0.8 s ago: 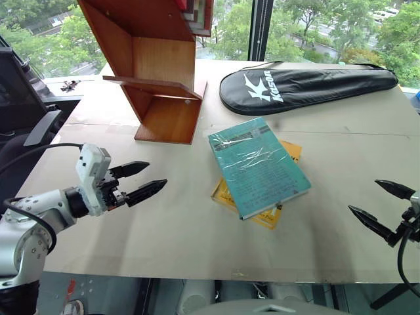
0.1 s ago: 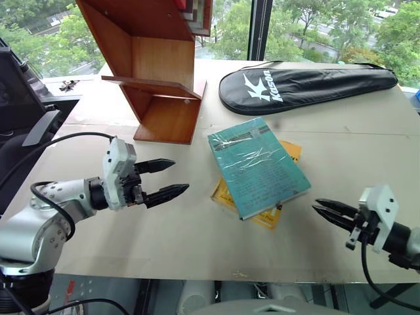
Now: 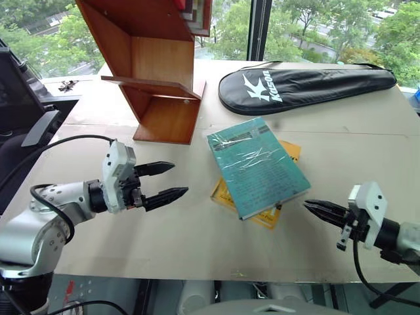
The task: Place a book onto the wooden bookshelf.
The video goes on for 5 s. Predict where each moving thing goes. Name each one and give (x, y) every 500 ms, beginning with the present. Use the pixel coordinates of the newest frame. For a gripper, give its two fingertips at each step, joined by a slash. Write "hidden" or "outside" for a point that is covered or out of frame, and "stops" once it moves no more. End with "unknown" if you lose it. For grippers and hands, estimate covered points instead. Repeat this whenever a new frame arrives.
teal plastic-wrapped book: (256, 165) (254, 165) (253, 165) (249, 158) (248, 155) (248, 155) (240, 133) (211, 84) (147, 38) (161, 72) (164, 73)
left gripper: (175, 165)/(189, 188) (174, 165)/(189, 187) (175, 166)/(190, 188) (180, 170)/(195, 183) (203, 163)/(212, 173) (238, 148)/(238, 159) (227, 141)/(226, 146) (209, 88)/(207, 99) (165, 28)/(168, 47) (172, 64)/(176, 81) (158, 79)/(169, 102)
right gripper: (304, 201)/(303, 204) (300, 209)/(299, 213) (295, 208)/(294, 213) (297, 194)/(293, 207) (308, 180)/(296, 204) (324, 167)/(302, 205) (328, 164)/(307, 200) (329, 152)/(309, 187) (331, 123)/(310, 163) (360, 104)/(341, 144) (355, 106)/(339, 146)

